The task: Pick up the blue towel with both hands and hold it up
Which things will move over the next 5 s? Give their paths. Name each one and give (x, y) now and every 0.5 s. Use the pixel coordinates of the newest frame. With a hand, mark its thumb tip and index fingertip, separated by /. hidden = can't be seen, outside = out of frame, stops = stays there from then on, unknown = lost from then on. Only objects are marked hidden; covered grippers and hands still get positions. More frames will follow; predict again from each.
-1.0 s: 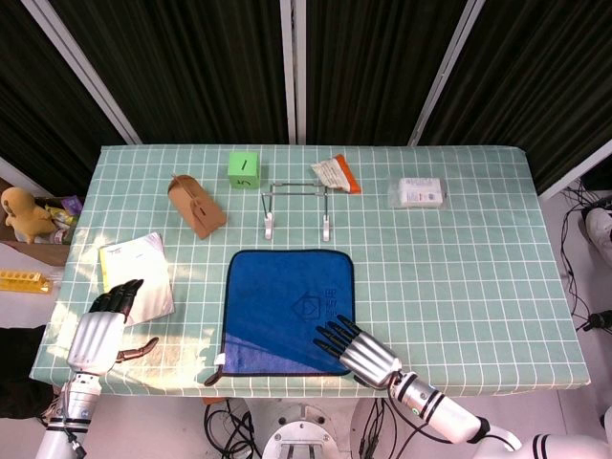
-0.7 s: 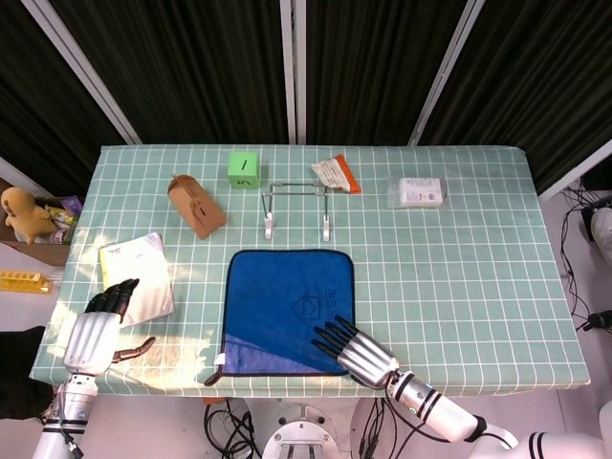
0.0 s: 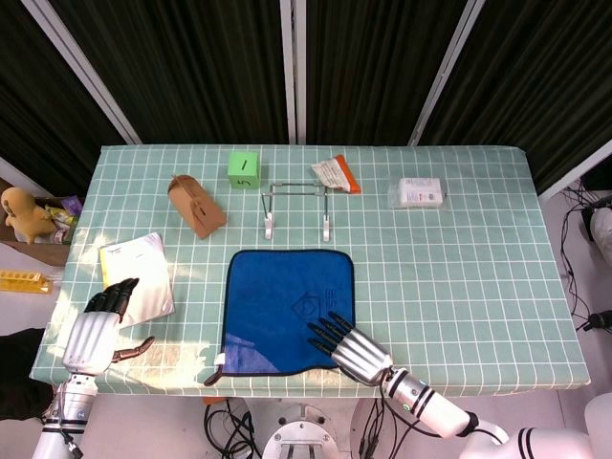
blue towel: (288, 312) (287, 311) (287, 311) (286, 309) (276, 298) (269, 285) (267, 279) (266, 275) (267, 276) (271, 277) (281, 274)
left robot hand: (154, 337)/(139, 278) (151, 337)/(137, 277) (150, 337)/(137, 278) (158, 339)/(148, 278) (198, 348)/(194, 286) (227, 341)/(226, 296) (233, 331)/(229, 297) (242, 326)/(231, 297) (232, 313)/(229, 302) (226, 314)/(226, 302) (232, 295)/(229, 285)
right robot hand: (326, 358)/(308, 339) (320, 346)/(308, 331) (320, 345)/(315, 339) (318, 339)/(315, 332) (292, 289)/(289, 278) (274, 246)/(272, 234) (271, 237)/(268, 226) (271, 231)/(268, 221) (271, 236)/(269, 226) (286, 240)/(282, 229) (319, 254)/(317, 244)

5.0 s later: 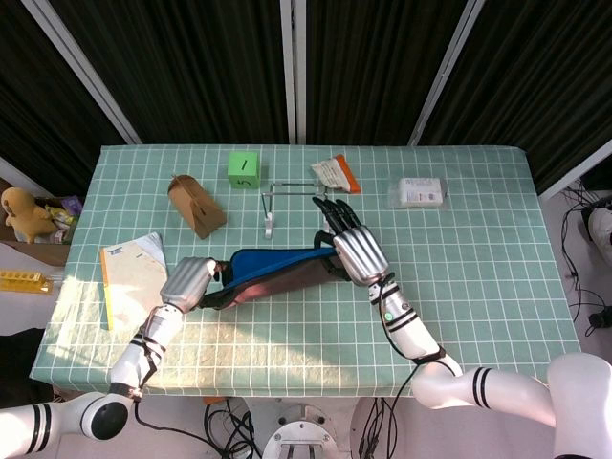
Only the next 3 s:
blue towel: (281, 274) (292, 262) (295, 223) (288, 198) (287, 193) (289, 188) (295, 216)
left robot hand: (232, 295)/(229, 285) (241, 260)/(244, 253) (243, 208)/(247, 202) (236, 172)/(240, 164) (235, 161)/(239, 153) (237, 156)/(242, 148) (240, 150)/(226, 88)
right robot hand: (319, 254)/(317, 244) (342, 246)/(338, 235) (331, 187)/(326, 175) (333, 159)/(331, 146) (338, 157)/(338, 144) (338, 145)/(338, 133) (329, 154)/(342, 98)

